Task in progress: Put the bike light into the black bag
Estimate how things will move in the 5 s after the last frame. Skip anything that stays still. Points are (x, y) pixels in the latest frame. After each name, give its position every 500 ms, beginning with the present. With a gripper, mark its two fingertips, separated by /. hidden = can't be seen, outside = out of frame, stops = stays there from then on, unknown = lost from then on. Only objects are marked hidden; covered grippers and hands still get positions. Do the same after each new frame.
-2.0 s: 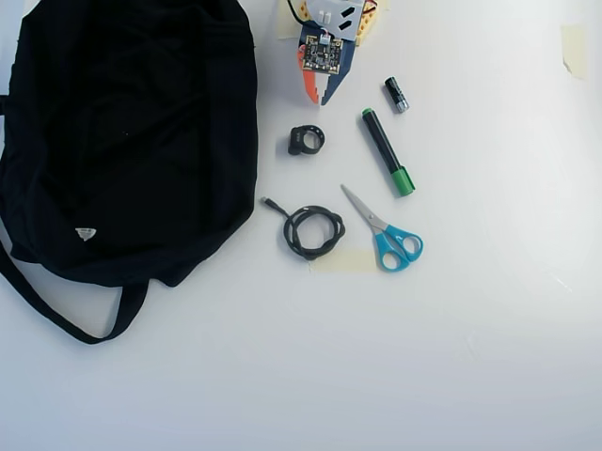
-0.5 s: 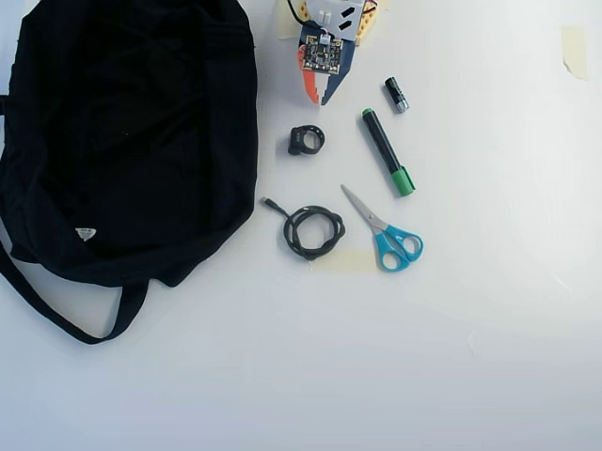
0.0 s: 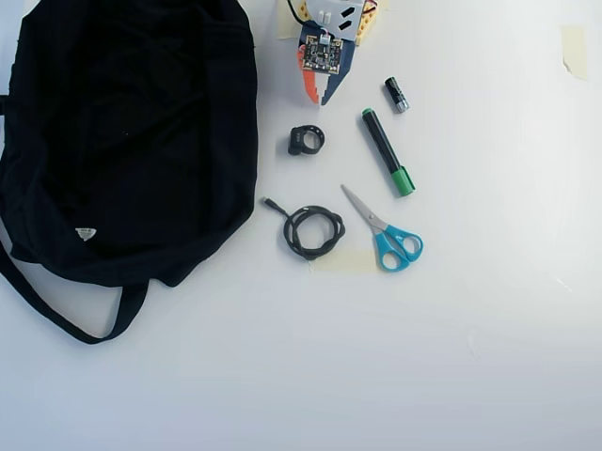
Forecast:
orange and blue gripper: (316, 102)/(322, 105) (316, 102)/(322, 105) (316, 102)/(322, 105) (305, 124)/(312, 126) (310, 138)/(318, 141) (302, 177)/(312, 181) (287, 203)/(299, 209) (285, 214)/(296, 219) (269, 201)/(280, 205) (290, 156)/(298, 158) (303, 123)/(312, 122)

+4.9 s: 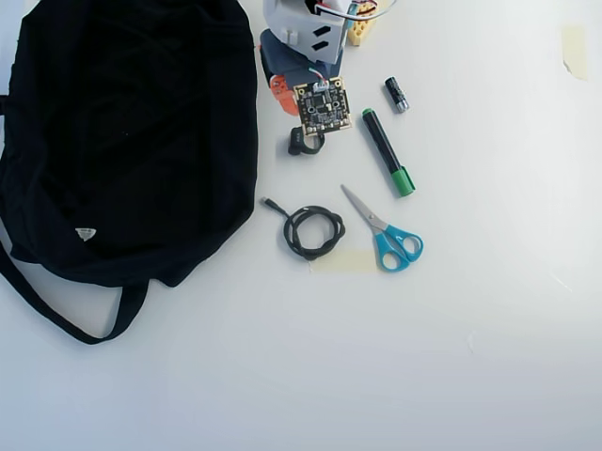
orange and blue gripper: (304, 123)/(312, 122) (300, 125)/(310, 124) (297, 127)/(307, 126) (286, 129)/(305, 128) (266, 133)/(303, 133) (270, 139)/(303, 139) (275, 140)/(305, 141) (281, 142)/(312, 141) (283, 143)/(313, 140) (283, 143)/(313, 140) (296, 141)/(312, 139)

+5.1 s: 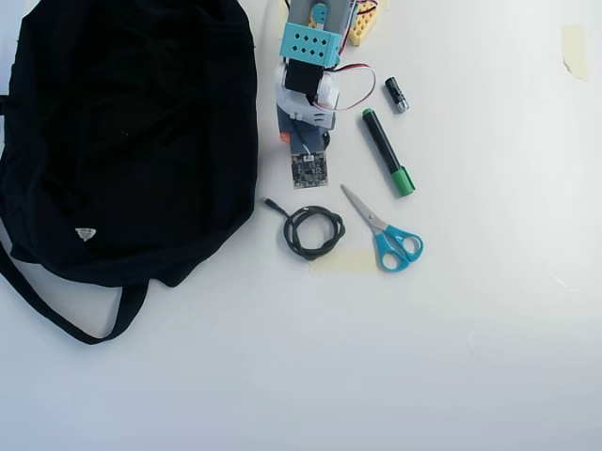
black bike light with ring strap: (312, 139) (315, 138) (316, 137) (318, 131) (320, 121) (311, 106) (286, 90) (212, 59) (137, 60) (137, 79) (137, 79)
orange and blue gripper: (299, 141)/(312, 139) (302, 140)/(314, 138) (303, 140)/(314, 138) (304, 134)/(316, 132) (306, 123)/(319, 122) (295, 107)/(309, 107) (266, 88)/(282, 92) (192, 52)/(214, 67) (129, 51)/(138, 63) (120, 0)/(141, 35) (273, 96)/(280, 101)

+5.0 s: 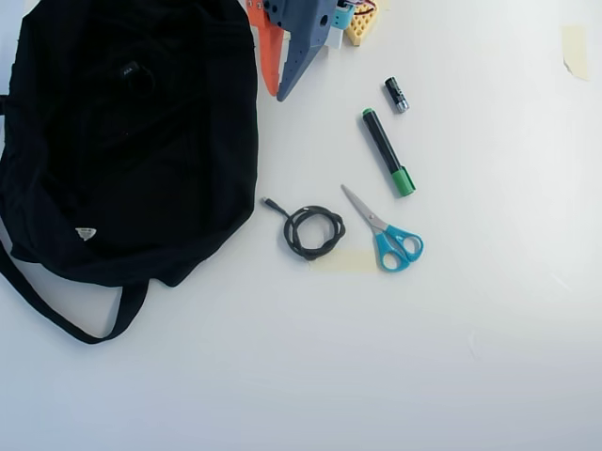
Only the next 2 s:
orange and blue gripper: (273, 96)/(280, 101) (304, 103)/(311, 107) (317, 106)/(322, 109) stops

